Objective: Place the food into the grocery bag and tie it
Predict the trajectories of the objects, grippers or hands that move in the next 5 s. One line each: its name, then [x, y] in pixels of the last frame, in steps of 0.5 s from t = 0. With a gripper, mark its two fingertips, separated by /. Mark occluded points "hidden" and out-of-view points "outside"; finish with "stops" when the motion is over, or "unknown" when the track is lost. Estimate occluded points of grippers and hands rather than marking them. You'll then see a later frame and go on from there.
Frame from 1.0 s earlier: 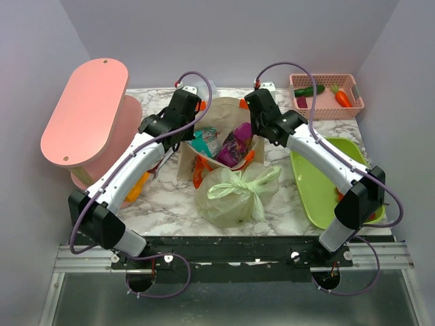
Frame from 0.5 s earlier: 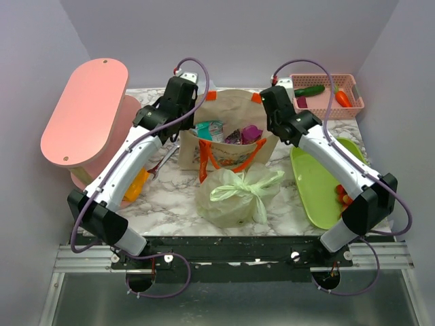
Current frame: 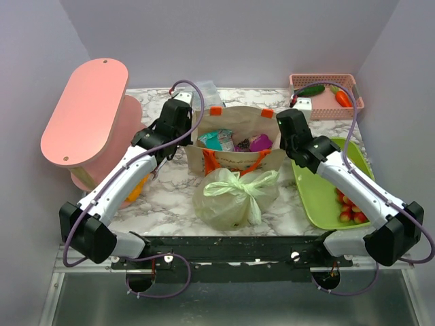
robot's left gripper: [185, 134]/[186, 134] [185, 135]/[187, 136] [163, 135]/[190, 138] [150, 143]/[177, 146] [148, 147]/[175, 150] [146, 147]/[174, 150] stops
robot's right gripper: [291, 137]/[291, 137] [282, 136]/[292, 136] [279, 129]/[307, 127] [300, 132]/[326, 135] [276, 142]/[298, 132] [256, 176]/[271, 162] [235, 200]/[251, 180] [235, 197]/[252, 176] [236, 197]/[248, 182] [243, 193]/[244, 192] [241, 185]/[241, 184]

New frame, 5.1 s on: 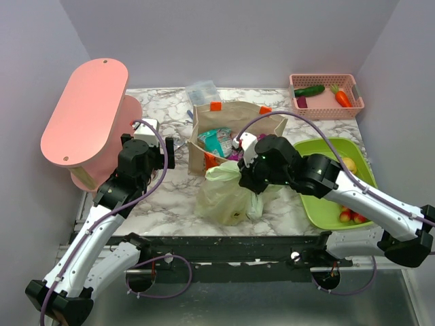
knotted light green plastic bag: [237, 193] [232, 168] [227, 142] [229, 130] [230, 127] [231, 133] [233, 138] stops
robot's right gripper: [240, 182]/[241, 182] [238, 168]/[238, 168] [243, 121]/[244, 120] [230, 86]/[231, 85] [231, 104]/[232, 103] [241, 103]/[242, 102] [231, 123]/[232, 123] [234, 137]/[235, 137] [222, 123]/[246, 113] [240, 118]/[266, 111] [258, 135]/[282, 130]

